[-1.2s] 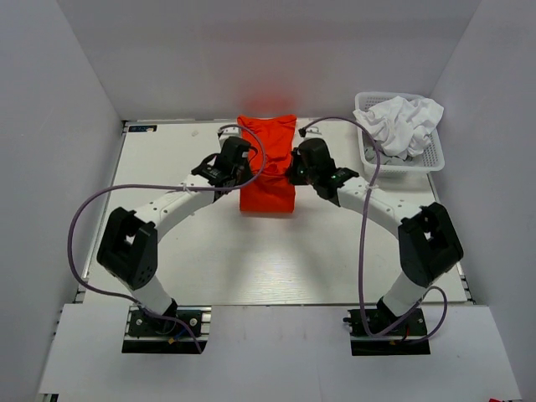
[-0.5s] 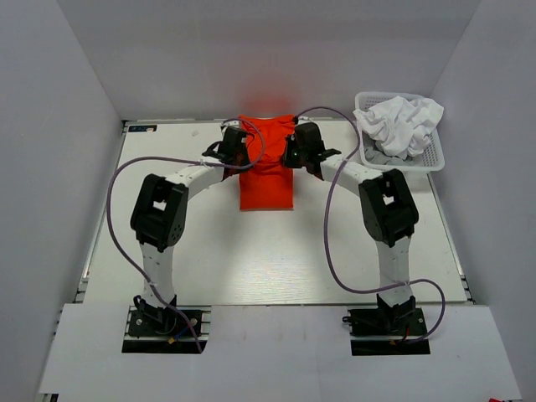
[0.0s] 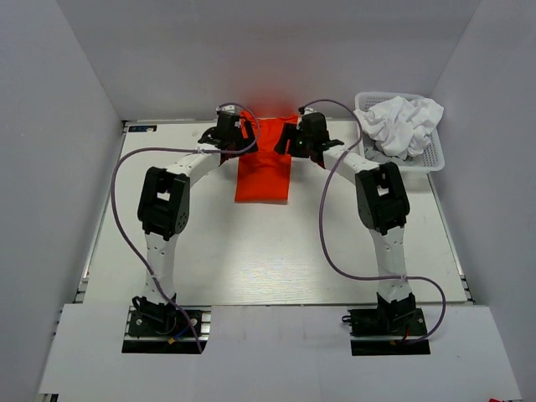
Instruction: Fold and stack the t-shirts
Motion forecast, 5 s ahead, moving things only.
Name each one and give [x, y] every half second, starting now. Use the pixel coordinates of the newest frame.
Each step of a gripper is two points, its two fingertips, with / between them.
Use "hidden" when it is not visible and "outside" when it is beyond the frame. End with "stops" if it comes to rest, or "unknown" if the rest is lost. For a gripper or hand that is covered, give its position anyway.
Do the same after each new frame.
orange-red t-shirt: [265, 157] [266, 157] [266, 157] [267, 159] [271, 180] [273, 210] [272, 210] [274, 198] [276, 195] [275, 195] [269, 189]
robot's left gripper: [233, 153]/[255, 148] [223, 197]/[246, 192] [228, 199]/[245, 195] [243, 197]/[243, 197] [246, 210]/[246, 210] [245, 215]/[245, 215] [245, 195]/[245, 195] [254, 167]/[254, 167] [248, 168]/[264, 164] [244, 184]/[265, 182] [256, 189]/[263, 188]
robot's right gripper: [275, 149]/[289, 151] [277, 186]/[296, 189] [277, 194]/[292, 197] [282, 197]/[282, 197] [291, 211]/[291, 211] [296, 220]/[296, 220] [298, 203]/[298, 203] [300, 179]/[300, 179] [299, 174]/[309, 176] [299, 172]/[319, 177] [301, 182]/[320, 186]

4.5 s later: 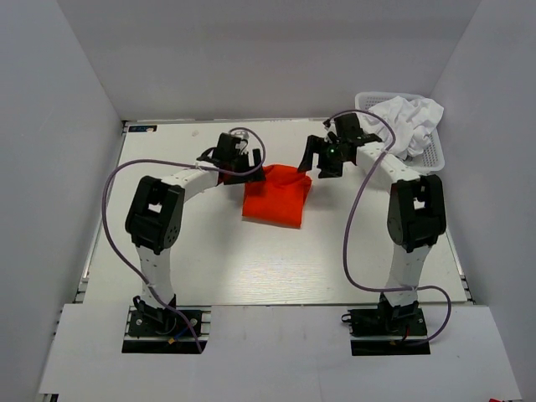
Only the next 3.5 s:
orange-red t-shirt: [276, 195] [269, 189] [239, 173] [187, 147] [163, 145] [151, 144] stops
robot's left gripper: [243, 181]/[265, 179] [254, 189]/[264, 189] [224, 169]/[224, 169] [163, 142]/[163, 142] [143, 143]/[143, 143] [120, 137]/[143, 143] [125, 127]/[150, 126] [224, 199]/[247, 201]
robot's right gripper: [299, 171]/[318, 176] [301, 181]/[320, 186] [303, 178]/[322, 183] [303, 170]/[323, 175] [303, 167]/[322, 172] [301, 167]/[320, 172] [298, 174]/[318, 179] [312, 203]/[332, 206]

